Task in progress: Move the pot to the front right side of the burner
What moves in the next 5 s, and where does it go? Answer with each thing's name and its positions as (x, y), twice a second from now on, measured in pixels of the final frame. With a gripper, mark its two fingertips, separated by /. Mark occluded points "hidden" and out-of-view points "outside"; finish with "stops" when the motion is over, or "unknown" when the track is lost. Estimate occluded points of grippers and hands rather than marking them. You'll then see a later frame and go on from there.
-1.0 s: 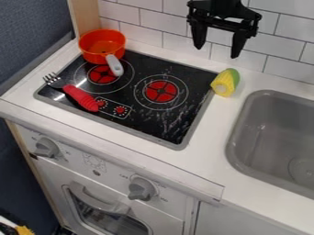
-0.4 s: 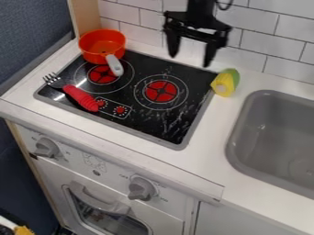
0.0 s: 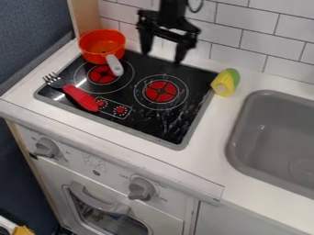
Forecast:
orange pot with grey handle: (103, 50) (103, 50) (103, 50) (103, 51) (103, 52) (110, 46) (122, 42) (135, 58) (147, 96) (150, 116) (153, 121)
black robot gripper: (145, 54)/(177, 63) (121, 43)/(151, 53) (109, 43)/(137, 53) (108, 50)/(130, 59) (112, 54)/(123, 60) (122, 48)/(131, 52) (136, 44)/(145, 48) (150, 61)/(161, 66) (163, 103)/(174, 109) (165, 122)/(174, 131) (165, 127)/(182, 143)

